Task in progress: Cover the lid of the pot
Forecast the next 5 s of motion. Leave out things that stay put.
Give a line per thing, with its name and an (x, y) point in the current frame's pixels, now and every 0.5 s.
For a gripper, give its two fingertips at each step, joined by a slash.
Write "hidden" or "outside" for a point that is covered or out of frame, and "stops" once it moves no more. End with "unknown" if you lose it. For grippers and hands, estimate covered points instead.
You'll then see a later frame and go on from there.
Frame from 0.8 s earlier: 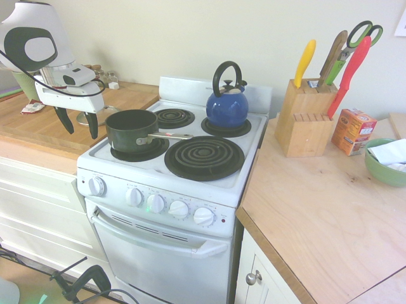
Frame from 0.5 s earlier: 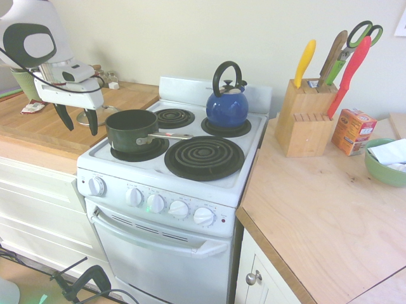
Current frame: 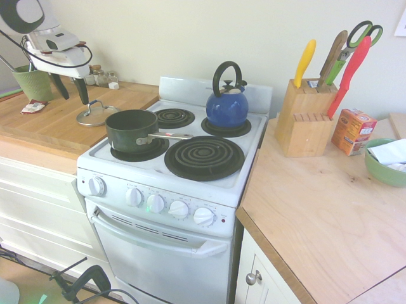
glass pot lid: (98, 115) (98, 115) (98, 115) (98, 115) (99, 115) (99, 115) (101, 112) (93, 90) (99, 86) (121, 100) (132, 107)
gripper: (87, 100)/(71, 95) (101, 101)/(94, 95) (101, 110)/(95, 104) (100, 111)/(94, 106) (97, 111)/(93, 107) (97, 109)/(95, 108) (100, 106)/(100, 106) (92, 81)/(92, 81) (98, 75)/(98, 75) (119, 91)/(119, 91) (132, 99)/(132, 99)

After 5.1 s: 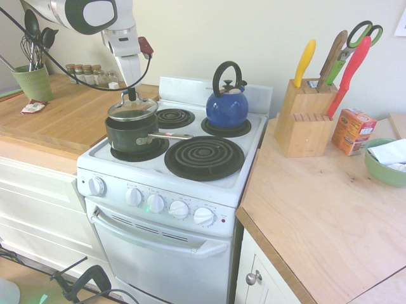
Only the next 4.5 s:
glass pot lid: (133, 108) (135, 112) (135, 113) (132, 113) (130, 115) (132, 113) (134, 113) (131, 116) stops
gripper: (133, 99)/(133, 99) (136, 104)/(136, 104) (135, 102)/(135, 102) (131, 104)/(131, 104) (130, 107)/(130, 107) (135, 101)/(135, 101) (133, 102)/(133, 102) (128, 107)/(128, 107) (131, 109)/(131, 109) (132, 109)/(132, 109)

